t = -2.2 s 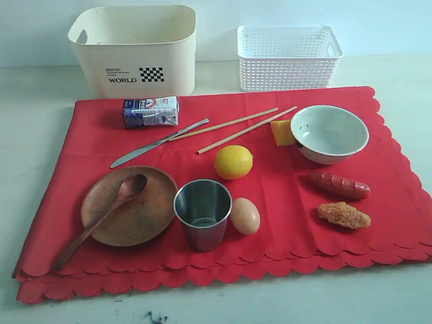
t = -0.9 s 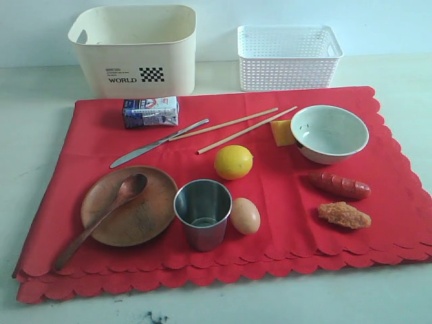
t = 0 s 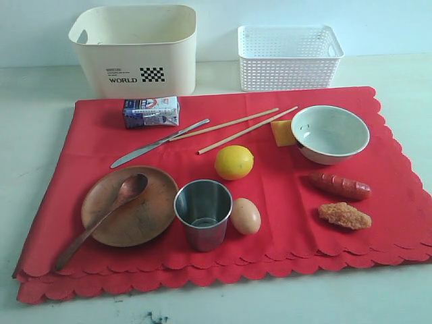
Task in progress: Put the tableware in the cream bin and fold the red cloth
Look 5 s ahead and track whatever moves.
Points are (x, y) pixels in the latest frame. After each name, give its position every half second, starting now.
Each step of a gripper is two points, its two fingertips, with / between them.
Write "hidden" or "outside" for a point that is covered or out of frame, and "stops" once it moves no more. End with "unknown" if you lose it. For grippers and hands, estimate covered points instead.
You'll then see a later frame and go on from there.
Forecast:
yellow lemon: (234, 163) (234, 163) (234, 163) (234, 163) (234, 163) (234, 163) hidden hidden hidden hidden (302, 16)
robot's right gripper: outside outside (313, 150)/(314, 150) (256, 170)/(281, 162) (225, 175)/(266, 155) (217, 164)/(255, 145) (218, 175)/(249, 156) (221, 162)/(253, 142) (223, 124)/(259, 104) (285, 61)/(325, 53) (282, 19)/(320, 13)

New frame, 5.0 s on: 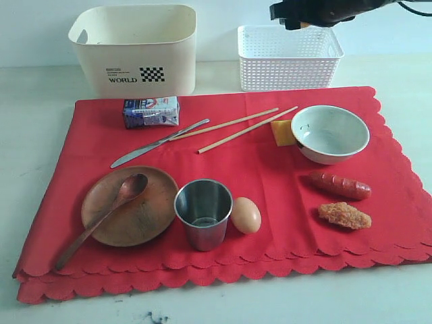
yellow lemon: (302, 16) (305, 38) (307, 45) (307, 46) (304, 53) (300, 59) stops
robot's right gripper: (282, 19)/(320, 13) (291, 48)/(325, 47) (291, 48)/(324, 47) (291, 47)/(324, 46) (294, 28)/(333, 27) outside (361, 34)/(361, 34) (271, 93)/(272, 93) (250, 132)/(250, 132) (235, 170)/(235, 170) (221, 206)/(246, 187)

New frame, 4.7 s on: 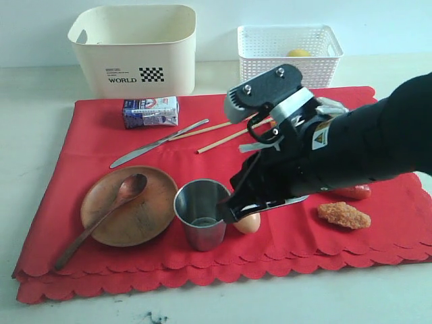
robot's right gripper: (232, 188)/(239, 183) (219, 206)/(247, 184) (239, 201)/(267, 181) (233, 178)/(263, 160) (247, 180)/(277, 165) (248, 200)/(277, 186) (247, 199)/(277, 185) (249, 204)/(280, 190) (236, 209)/(266, 195) (235, 213)/(264, 200) (235, 208)/(261, 195)

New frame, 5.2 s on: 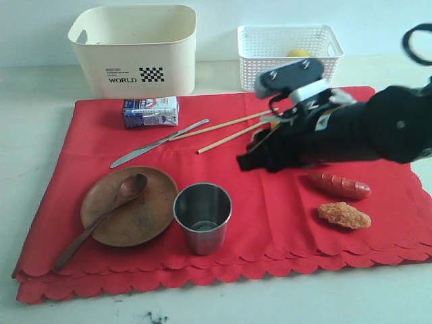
brown egg: hidden hidden (297, 26) (295, 39) (295, 43) (295, 43) (286, 46) (270, 52) (254, 58) stops
robot's right gripper: (244, 160)/(272, 149) (296, 19)/(327, 17) (284, 17)/(309, 17) (281, 40)/(304, 41) (281, 40)/(304, 41) (281, 40)/(304, 41) (275, 37)/(311, 38) (294, 21)/(317, 19) (342, 12)/(343, 12) (351, 61)/(351, 61) (358, 156)/(367, 156)

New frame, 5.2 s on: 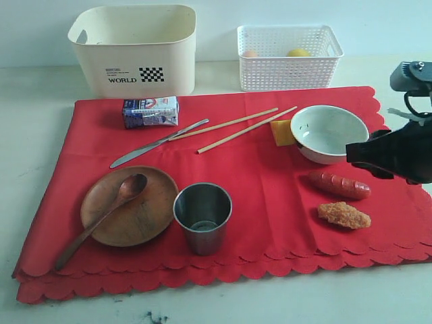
yellow lemon: (299, 59) (299, 59) (299, 59) (299, 59) (299, 59) (299, 59) (299, 59) (299, 59) (299, 59) (301, 58) (310, 55)
red sausage: (340, 186) (340, 183) (341, 180) (343, 176) (346, 164) (345, 142) (341, 123) (343, 75) (329, 38) (308, 40) (290, 71)
robot's right gripper: (349, 160)/(379, 160) (337, 182)/(372, 178) (324, 189)/(357, 181) (330, 188)/(350, 183) (326, 168)/(346, 163) (324, 149)/(346, 145) (318, 130)/(340, 127) (316, 88)/(338, 86) (301, 32)/(320, 30) (300, 22)/(316, 23) (287, 19)/(317, 19)

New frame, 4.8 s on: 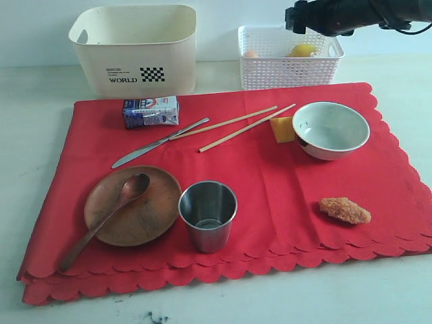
red sausage: (297, 69) (289, 72) stops
fried chicken piece: (344, 210) (344, 210) (344, 210) (344, 210) (344, 210) hidden (348, 208) (349, 176) (352, 152) (344, 111) (332, 78)
steel cup: (207, 216) (207, 216) (207, 216) (207, 216) (207, 216) (209, 215) (216, 213) stops
robot's right gripper: (288, 24)/(322, 26) outside (295, 108)/(295, 108) (337, 190)/(337, 190) (330, 194)/(375, 190) (320, 203)/(363, 197) (327, 213)/(350, 209) (327, 168)/(352, 165) (332, 145)/(358, 143) (321, 99)/(347, 97) (317, 75)/(341, 73)

